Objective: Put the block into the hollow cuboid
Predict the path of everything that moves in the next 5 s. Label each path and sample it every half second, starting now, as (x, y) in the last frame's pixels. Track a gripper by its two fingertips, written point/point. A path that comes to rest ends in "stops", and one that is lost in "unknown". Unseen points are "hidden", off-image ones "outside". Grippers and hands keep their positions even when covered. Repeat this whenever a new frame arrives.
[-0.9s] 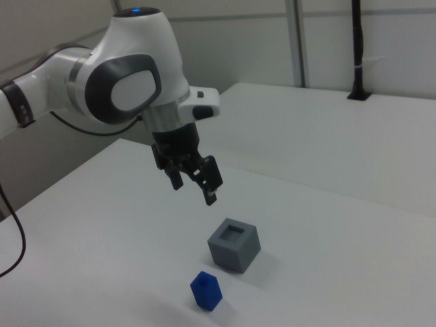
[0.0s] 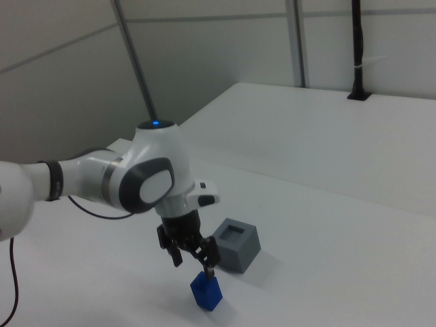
blue block: (206, 291) (206, 291) (213, 261) (220, 231) (225, 219) (226, 220) (228, 222) (230, 224) (229, 228) stops
gripper: (210, 276)/(181, 264) (217, 297)/(189, 286) (213, 295)/(197, 288) (213, 242)/(196, 237) (236, 228)/(220, 224) (232, 223)/(216, 220) (231, 225)/(215, 221) (232, 230)/(217, 226) (235, 233)/(213, 225) (210, 211)/(183, 202) (190, 207)/(162, 197)

